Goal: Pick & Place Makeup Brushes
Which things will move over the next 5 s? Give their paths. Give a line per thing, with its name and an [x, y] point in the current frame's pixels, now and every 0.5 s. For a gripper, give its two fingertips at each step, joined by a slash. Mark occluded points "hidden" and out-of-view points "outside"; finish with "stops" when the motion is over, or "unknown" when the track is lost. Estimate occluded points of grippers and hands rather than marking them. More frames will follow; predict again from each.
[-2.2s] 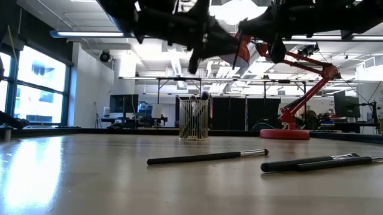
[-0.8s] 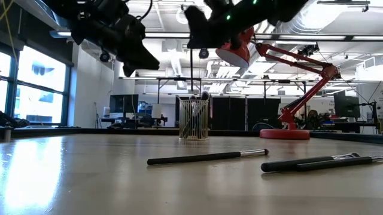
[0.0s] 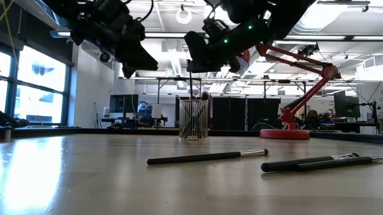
small black makeup brush: [191, 84] [193, 99] [194, 113] stops
robot's left gripper: [158, 67]/[158, 64] [158, 68]/[158, 64] [158, 68]/[158, 65] [155, 76]/[155, 73] [150, 79]/[150, 79] [103, 104]/[103, 104] [20, 120]/[20, 120] outside outside outside [71, 138]/[71, 138]
robot's right gripper: [188, 69]/[192, 70] [192, 82]/[196, 83] [196, 82]/[200, 83] [231, 77]/[234, 78] [261, 113]/[261, 113] [267, 120]/[267, 120] [271, 119]/[271, 119] [270, 118]/[270, 118] [266, 115]/[266, 115] [258, 108]/[258, 108] [242, 105]/[242, 106]

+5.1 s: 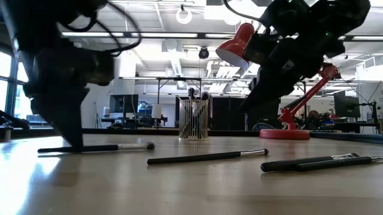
black makeup brush with fluffy round tip: [96, 148] [96, 151] [95, 155] [95, 158] [95, 158] [95, 158] [95, 158] [93, 158] [95, 157] [95, 130] [95, 96]
slim black makeup brush with silver ferrule: [208, 157] [208, 157] [208, 157] [208, 157] [208, 157] [208, 157] [208, 157] [205, 159] [191, 158] [197, 158] [208, 158]
robot's left gripper: [78, 148]/[78, 148] [103, 145]/[103, 145] [79, 122]/[79, 122] outside outside outside outside outside outside [14, 82]/outside [92, 87]/[77, 80]
robot's right gripper: [240, 111]/[239, 112] [216, 122]/[212, 123] [226, 115]/[223, 116] [163, 75]/[163, 75] [176, 99]/[178, 100] [182, 134]/[182, 132] [174, 148]/[175, 146] [176, 157]/[177, 154] [177, 159]/[177, 158] [194, 122]/[195, 122] [179, 79]/[179, 79]

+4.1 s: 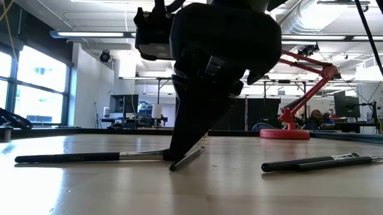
black makeup brush with fluffy round tip: [96, 157] [95, 123] [95, 90] [94, 69] [93, 68] [89, 74] [100, 70] [147, 39] [183, 16] hidden hidden
slim black makeup brush with silver ferrule: [188, 158] [199, 158] [210, 158] [218, 158] stops
robot's left gripper: outside [33, 88]/[14, 82] [99, 88]/[87, 81] [105, 93]/[94, 88] [88, 91]/[86, 90] [80, 97]/[79, 97] [79, 99]/[78, 98] [162, 54]/[163, 53] [214, 15]/[215, 14] [226, 11]/[227, 10] [227, 10]/[227, 9]
robot's right gripper: [178, 158]/[178, 158] [196, 111]/[196, 111] [177, 79]/[177, 79] [154, 62]/[154, 62] [149, 59]/[150, 59] [176, 60]/[182, 73] [233, 42]/[233, 47] [252, 43]/[253, 50] [253, 12]/[252, 23] outside outside

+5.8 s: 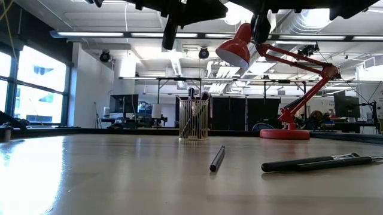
black makeup brush with fluffy round tip: hidden hidden [226, 16] [226, 14] [221, 30] [205, 68] [201, 73] [199, 71] [198, 83] [197, 97] [196, 109]
robot's left gripper: [227, 11]/[228, 9] [226, 17]/[229, 11] [229, 17]/[231, 10] [229, 18]/[230, 15] [225, 31]/[226, 30] [211, 63]/[212, 62] [206, 72]/[206, 72] [200, 60]/[200, 60] [204, 78]/[204, 78] [203, 89]/[203, 88] [204, 88]/[204, 87]
robot's right gripper: outside outside [227, 6]/[227, 6] [227, 5]/[227, 5] [228, 6]/[226, 15] [229, 31]/[229, 47] [226, 50]/[231, 61] [227, 58]/[235, 67] stops

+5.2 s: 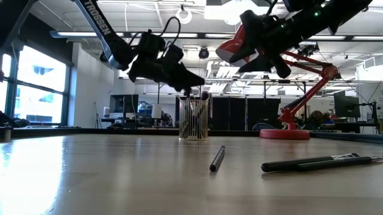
slim black makeup brush with silver ferrule: [218, 158] [218, 158] [218, 158] [218, 158] [218, 158] [218, 158] [218, 158] [218, 158] [261, 164] [286, 167] [285, 167]
robot's left gripper: [205, 82]/[204, 81] [213, 62]/[213, 62] [223, 58]/[223, 58] [205, 72]/[205, 72] [218, 75]/[223, 70] [221, 110]/[231, 104] [218, 125]/[229, 123] [218, 144]/[229, 142] [219, 144]/[230, 143] [231, 145]/[243, 142] [194, 151]/[203, 151]
robot's right gripper: [230, 62]/[238, 70] [244, 87]/[252, 94] [271, 102]/[271, 103] [273, 100]/[273, 100] [277, 101]/[277, 101] [278, 103]/[279, 103] [278, 103]/[278, 103] [279, 103]/[279, 103] [279, 103]/[279, 103] [300, 115]/[300, 115] [307, 107]/[307, 107]

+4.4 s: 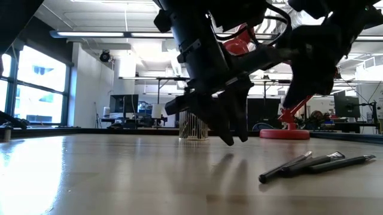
slim black makeup brush with silver ferrule: [286, 167] [285, 167] [284, 167] [284, 167] [284, 167] [284, 167] [283, 166] [275, 164] [268, 148] [248, 110] [234, 86]
robot's left gripper: [231, 144]/[243, 140] [200, 153]/[210, 152] [163, 155]/[164, 156] [101, 166]/[101, 166] [171, 121]/[171, 121] [191, 114]/[191, 113] [196, 109]/[197, 109] [196, 109]/[196, 109] [215, 101]/[217, 99] [225, 91]/[237, 82] [218, 88]/[224, 85]
robot's right gripper: [285, 107]/[285, 107] [309, 112]/[309, 112] [287, 87]/[287, 87] [268, 72]/[268, 72] [307, 110]/[301, 110] [321, 129]/[309, 127] [313, 136]/[302, 135] [318, 163]/[310, 161] [307, 148]/[307, 148] [298, 95]/[298, 95] [265, 63]/[265, 63]

